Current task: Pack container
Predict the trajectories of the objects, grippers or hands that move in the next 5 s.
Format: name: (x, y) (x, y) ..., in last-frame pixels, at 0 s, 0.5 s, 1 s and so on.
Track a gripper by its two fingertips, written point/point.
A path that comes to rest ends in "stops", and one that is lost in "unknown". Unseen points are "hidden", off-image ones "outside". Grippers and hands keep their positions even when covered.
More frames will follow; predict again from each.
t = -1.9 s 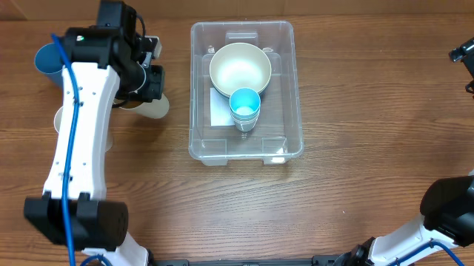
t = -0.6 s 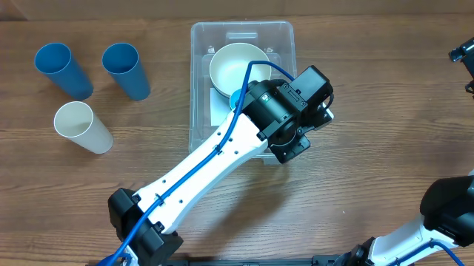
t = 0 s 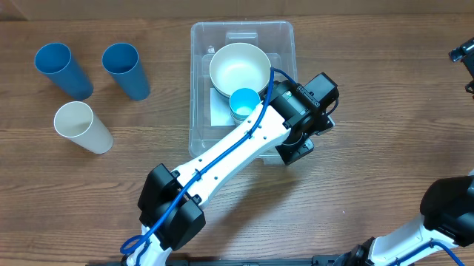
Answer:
cream cup: (83, 127) (83, 127) (83, 127) (83, 127) (83, 127) (82, 128) (131, 62) (268, 81) hidden hidden hidden
robot's left gripper: (282, 138)/(295, 156) (271, 95)/(292, 114) (102, 103)/(140, 98) (68, 123)/(104, 106) (83, 116)/(114, 103) (102, 126)/(102, 125) (131, 76)/(131, 76) (286, 101)/(286, 101) (270, 78)/(270, 78) (281, 102)/(281, 102) (288, 126)/(288, 126)

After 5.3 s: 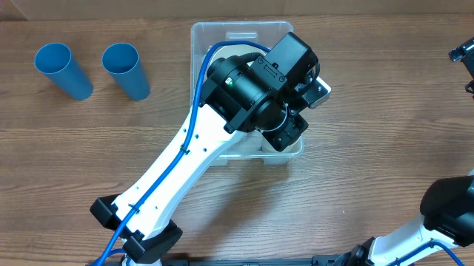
dark blue cup: (126, 71) (126, 71) (126, 71) (126, 71) (130, 72) (162, 97) (194, 121) (212, 135) (209, 134) stops
robot's left gripper: (287, 130)/(288, 131) (284, 121)/(297, 134) (117, 35)/(154, 32) (119, 49)/(147, 44) (146, 66)/(146, 66) (163, 54)/(164, 54) (227, 112)/(227, 112) (229, 145)/(229, 145) (210, 136)/(228, 144) (167, 61)/(209, 69) (58, 67)/(94, 51)

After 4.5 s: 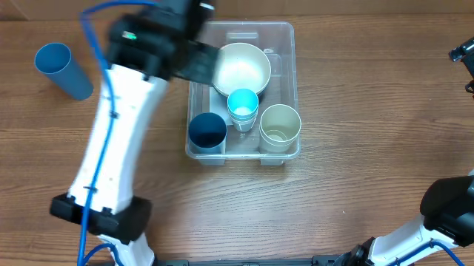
dark blue cup: (64, 71) (64, 73) (64, 74) (84, 53) (160, 68) (202, 111) (207, 126) stops
robot's left gripper: (167, 61)/(209, 69) (58, 67)/(94, 51) (81, 66)/(81, 66) (95, 58)/(95, 58) (189, 66)/(189, 66) (199, 108)/(199, 108) (196, 122)/(211, 130) (184, 113)/(219, 128) (118, 106)/(176, 117) (49, 178)/(112, 174) outside

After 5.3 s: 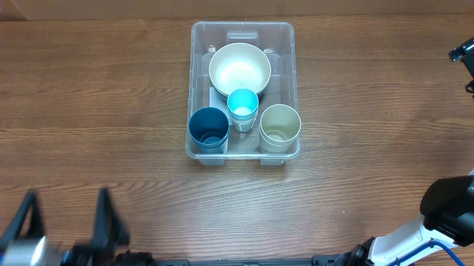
robot's left gripper: (33, 195)/(99, 191) (120, 146)/(165, 155) (136, 154)/(173, 157) stops
robot's right gripper: (453, 58)/outside (453, 58)/outside (453, 58)/outside (453, 58)/outside (441, 55)/(467, 89) (340, 3)/(377, 23) (361, 71)/(411, 68) (331, 145)/(373, 133) (324, 156)/(362, 146) stops

